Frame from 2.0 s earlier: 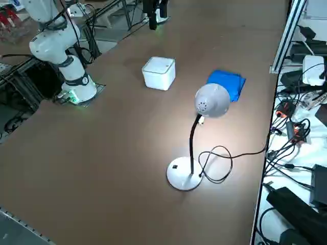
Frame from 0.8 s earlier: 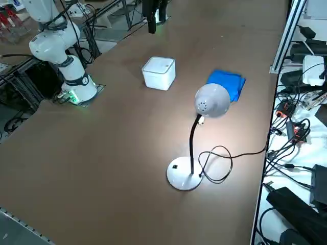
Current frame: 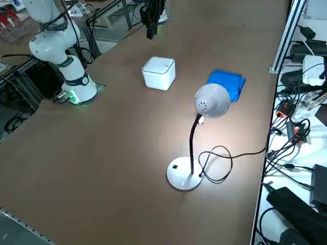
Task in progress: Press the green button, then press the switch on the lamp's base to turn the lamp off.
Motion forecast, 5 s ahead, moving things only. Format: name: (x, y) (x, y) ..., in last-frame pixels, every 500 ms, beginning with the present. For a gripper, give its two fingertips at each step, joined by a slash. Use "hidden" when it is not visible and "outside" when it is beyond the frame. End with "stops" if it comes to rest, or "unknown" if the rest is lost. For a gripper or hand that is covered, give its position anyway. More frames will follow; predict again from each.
gripper: (151, 37)/(153, 35) (165, 54)/(165, 53) (185, 80)/(185, 80) (198, 100)/(199, 100) (200, 104)/(201, 104) (201, 104)/(201, 104) (202, 105)/(202, 105) (202, 108)/(202, 107) stops

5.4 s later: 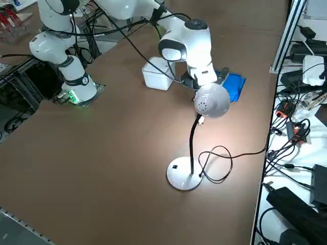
gripper: (204, 109)/(204, 109) (204, 110)/(204, 110) (205, 110)/(205, 110) (205, 109)/(205, 108) (204, 100)/(205, 100) (193, 84)/(193, 84) (176, 80)/(176, 79) (159, 95)/(160, 95) (149, 117)/(149, 117) (153, 142)/(154, 141) (170, 153)/(170, 153)

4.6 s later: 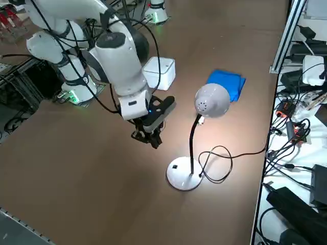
gripper: (157, 146)/(157, 145) (173, 155)/(174, 155) (177, 159)/(177, 159) (171, 163)/(171, 163) (172, 162)/(173, 161) (173, 163)/(173, 163) (173, 163)/(173, 163) (174, 164)/(174, 163) (174, 164)/(175, 164) (174, 164)/(174, 164) (176, 158)/(176, 158)

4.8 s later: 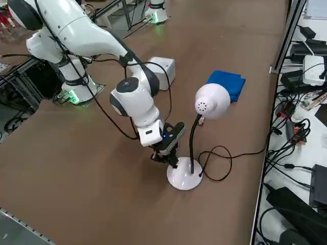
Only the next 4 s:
gripper: (174, 164)/(175, 164) (169, 145)/(169, 144) (137, 106)/(140, 103) (130, 73)/(142, 61) (153, 38)/(162, 26) (166, 28)/(175, 18) (170, 20)/(179, 9) (162, 24)/(172, 13) (157, 26)/(168, 15)

